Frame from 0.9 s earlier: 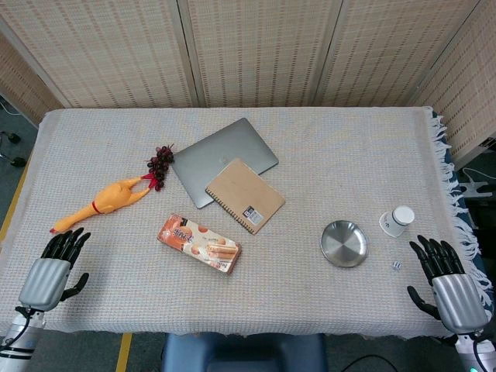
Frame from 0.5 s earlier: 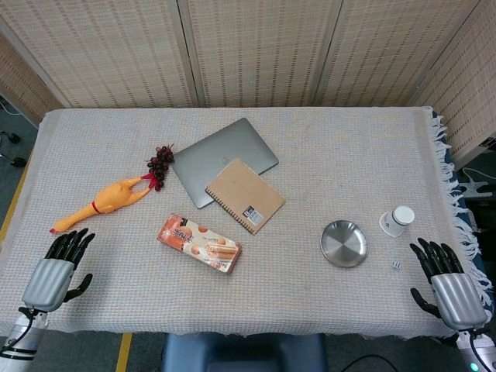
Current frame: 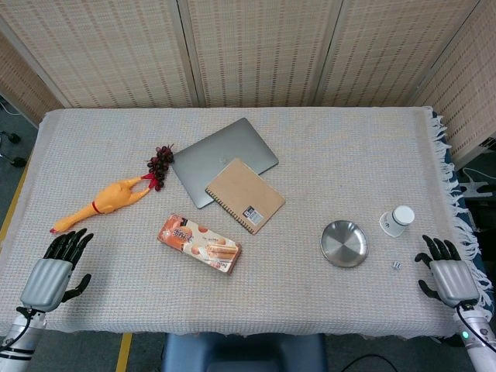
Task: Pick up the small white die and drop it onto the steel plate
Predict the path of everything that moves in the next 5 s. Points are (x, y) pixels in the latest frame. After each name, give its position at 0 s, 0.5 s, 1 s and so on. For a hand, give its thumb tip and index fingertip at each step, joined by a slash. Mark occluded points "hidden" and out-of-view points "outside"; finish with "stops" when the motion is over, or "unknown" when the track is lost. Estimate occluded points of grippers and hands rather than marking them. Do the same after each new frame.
small white die: (396, 265) (396, 265) (396, 265) (392, 261) (360, 247) (335, 246) (331, 246) (331, 246) (331, 246) (331, 246) hidden
white paper cup: (396, 221) (396, 221) (396, 221) (396, 221) (396, 221) (396, 221) (396, 221) (395, 220) (384, 220) (347, 239) (342, 245)
right robot hand: (421, 281)/(416, 260) (402, 277)/(398, 258) (396, 272)/(392, 260) (391, 266)/(388, 256) (364, 253)/(360, 234) (380, 246)/(373, 211) (409, 241)/(403, 203) (399, 231)/(394, 199) (389, 229)/(385, 208) (354, 249)/(346, 228) (347, 254)/(339, 233)

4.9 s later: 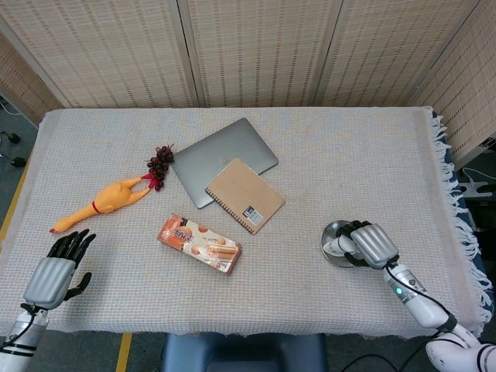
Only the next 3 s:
white paper cup: (341, 246) (344, 245) (345, 245) (343, 253) (343, 251) (360, 240) (384, 234)
right robot hand: (346, 254)/(338, 233) (349, 253)/(341, 232) (350, 253)/(342, 232) (349, 261)/(340, 241) (349, 259)/(340, 239) (365, 248)/(358, 228) (389, 243)/(384, 223)

